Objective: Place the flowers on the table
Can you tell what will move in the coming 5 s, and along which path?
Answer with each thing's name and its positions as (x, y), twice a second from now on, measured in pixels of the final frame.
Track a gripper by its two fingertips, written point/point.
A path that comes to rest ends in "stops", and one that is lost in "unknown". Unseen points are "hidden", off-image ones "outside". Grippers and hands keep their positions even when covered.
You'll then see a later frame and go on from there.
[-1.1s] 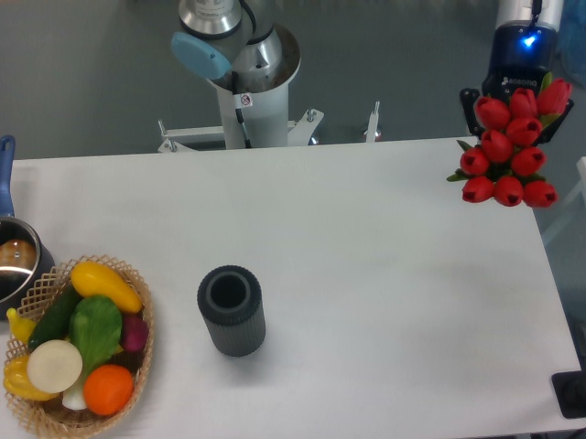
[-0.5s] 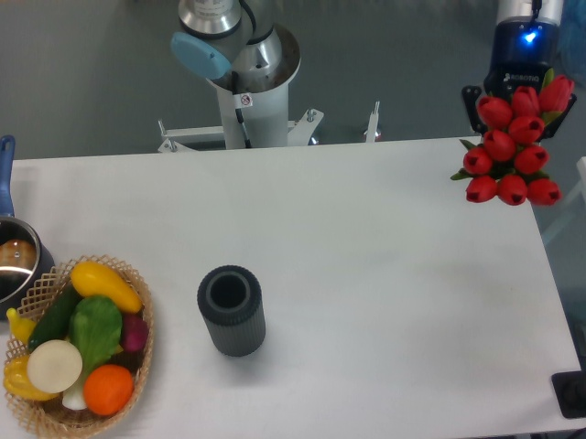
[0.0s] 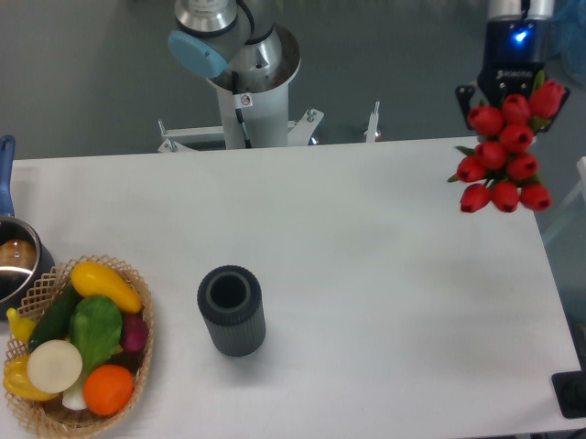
red tulip bouquet: (505, 155) (443, 188) (398, 226) (391, 258) (389, 273) (379, 278) (368, 283) (361, 287) (356, 292) (354, 294) (351, 294)
gripper: (521, 159)/(489, 158) (462, 176)/(435, 172) (418, 212)/(394, 204) (414, 243)/(392, 234) (409, 255)/(387, 245) (398, 261)/(376, 251) (388, 267)/(367, 257) (383, 271)/(362, 260) (379, 274)/(358, 263) (379, 276)/(355, 263) (395, 280)/(352, 258)

